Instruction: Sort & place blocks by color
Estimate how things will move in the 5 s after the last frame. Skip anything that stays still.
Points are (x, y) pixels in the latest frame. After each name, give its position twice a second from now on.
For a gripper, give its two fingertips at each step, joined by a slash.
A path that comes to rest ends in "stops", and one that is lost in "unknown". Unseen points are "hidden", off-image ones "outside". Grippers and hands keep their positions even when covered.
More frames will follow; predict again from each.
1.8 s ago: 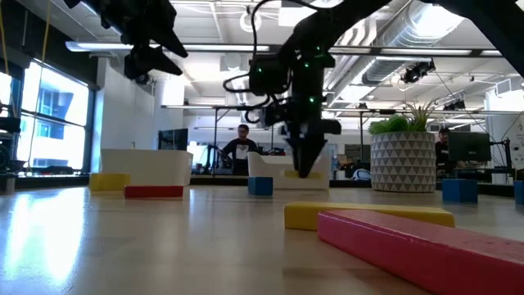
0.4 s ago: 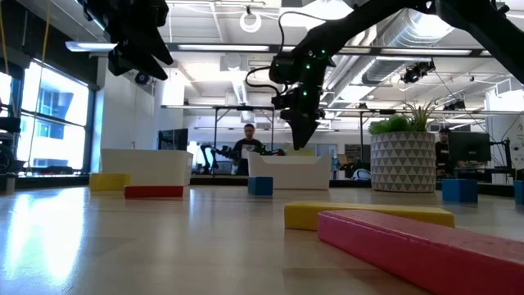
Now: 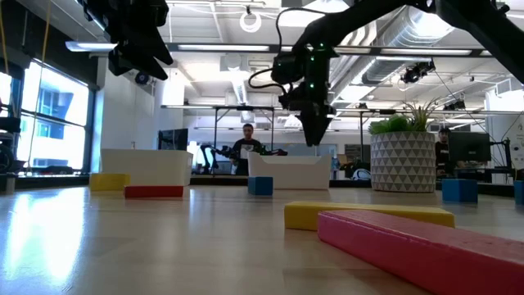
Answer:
robot's left gripper: (167, 77)/(171, 65) (167, 77)/(171, 65) (166, 78)/(171, 64) (165, 79)/(171, 67) (185, 63)/(189, 47) (191, 57)/(195, 41) stops
robot's right gripper: (310, 146)/(316, 145) (315, 141)/(317, 141) (328, 135)/(325, 134) (354, 127)/(348, 126) (404, 115)/(401, 116) (423, 122)/(427, 125) (445, 149)/(461, 149) (439, 165)/(458, 167) (438, 167)/(458, 168) (451, 194)/(470, 191) (457, 198)/(465, 195)

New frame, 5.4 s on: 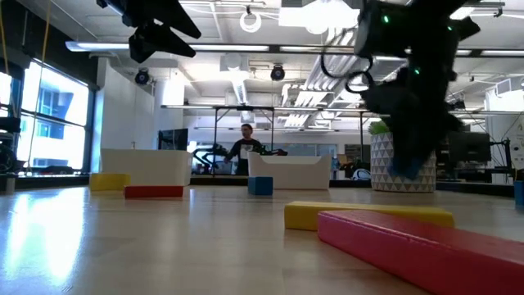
blue block: (407, 166) (321, 80) (289, 20) (273, 2) hidden hidden (232, 2) (232, 2) (232, 5) (232, 11) (232, 16)
robot's left gripper: (196, 53)/(200, 37) (199, 42)/(202, 24) (212, 5)/outside (216, 11)/outside outside outside outside (210, 1)/outside (214, 15)/outside (224, 14)/outside (230, 9)/outside
robot's right gripper: (398, 171)/(405, 173) (312, 81)/(317, 89) (281, 16)/(283, 29) outside/(262, 3) outside outside outside/(222, 4) outside/(221, 1) outside/(223, 8) outside/(224, 15) (225, 14)/(229, 28)

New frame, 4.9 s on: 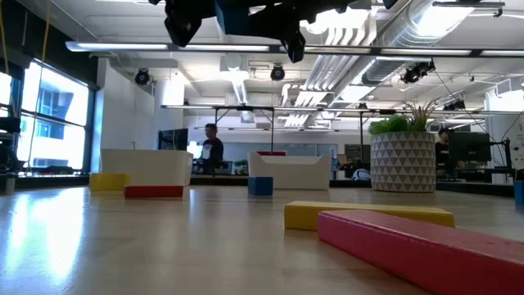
blue block: (232, 16) (232, 15) (232, 12) (231, 11) (229, 18) (197, 18) hidden hidden hidden hidden hidden
robot's left gripper: (231, 7)/outside (226, 17)/outside (226, 24)/outside (226, 16)/(224, 0) (225, 16)/(224, 4) (203, 28)/(201, 16) (83, 3)/outside outside outside outside outside
robot's right gripper: (224, 10)/(227, 24) (225, 13)/(228, 27) (222, 1)/(225, 16) (222, 2)/(225, 17) (222, 1)/(227, 22) outside/(229, 32) (224, 13)/(233, 44) (262, 65)/(269, 94) (368, 117)/(370, 142) (520, 136)/(498, 153) outside

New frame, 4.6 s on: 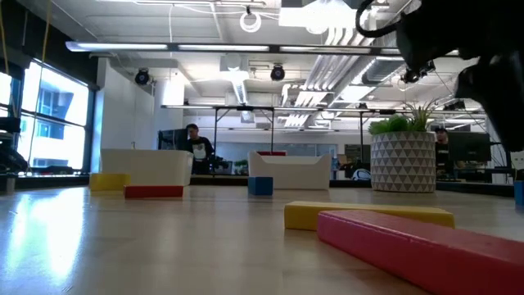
long red block: hidden hidden hidden hidden hidden hidden (509, 118) (426, 121) (332, 114) (274, 87) (257, 64)
robot's left gripper: outside outside outside outside outside outside outside (200, 21)/outside (206, 37)/(213, 17) (208, 45)/(216, 25) (233, 51)/(241, 32)
robot's right gripper: outside/(519, 152) outside outside outside outside outside outside (444, 131)/(434, 132) (342, 136)/(339, 134) (282, 95)/(283, 92) (268, 77)/(270, 75)

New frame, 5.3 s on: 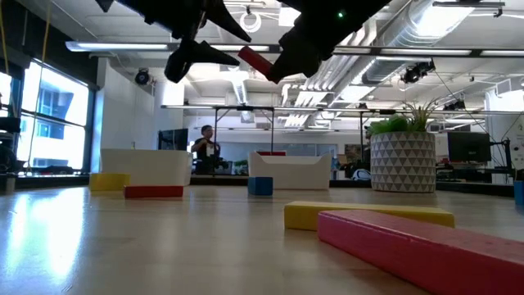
long red block: (258, 63) (258, 65) (258, 65) (257, 73) (235, 94) (191, 117) (173, 130) (166, 138) hidden hidden hidden
robot's left gripper: (240, 62)/(250, 43) (248, 70)/(256, 55) (253, 61)/(254, 59) (251, 64)/(253, 60) (229, 87)/(231, 85) (185, 111)/(187, 111) (169, 121)/(172, 121) (162, 125)/(165, 125) (162, 126)/(169, 126) (167, 118)/(175, 118) (171, 86)/(178, 81)
robot's right gripper: (268, 77)/(271, 74) (268, 78)/(271, 75) (268, 78)/(271, 76) (262, 80)/(270, 76) (270, 79)/(283, 72) (266, 82)/(279, 77) (264, 84)/(277, 81) (278, 106)/(290, 105) (280, 111)/(293, 113) (263, 97)/(277, 102) (240, 80)/(254, 91)

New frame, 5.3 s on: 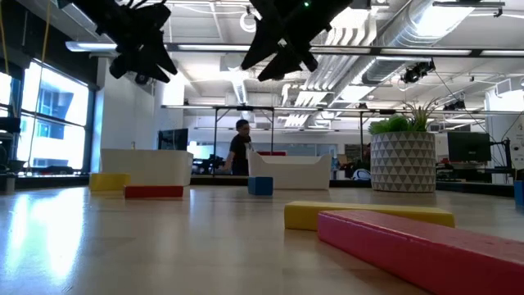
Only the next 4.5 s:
blue block: (260, 186) (260, 186) (260, 186) (262, 186) (260, 186) (241, 154) (228, 116) (202, 80) (186, 60) (182, 55)
robot's left gripper: (170, 81)/(175, 74) (170, 73)/(175, 67) (170, 70)/(175, 63) (170, 69)/(175, 63) (170, 69)/(175, 63) (170, 69)/(174, 61) (168, 70)/(169, 54) (186, 47)/(177, 29) (186, 57)/(177, 39) (181, 55)/(171, 34)
robot's right gripper: (243, 70)/(257, 80) (244, 118)/(262, 127) (245, 159)/(265, 164) (250, 188)/(271, 190) (261, 193)/(268, 192) (248, 161)/(254, 162) (237, 124)/(242, 127) (211, 87)/(215, 94) (194, 63)/(198, 72) (191, 62)/(196, 70)

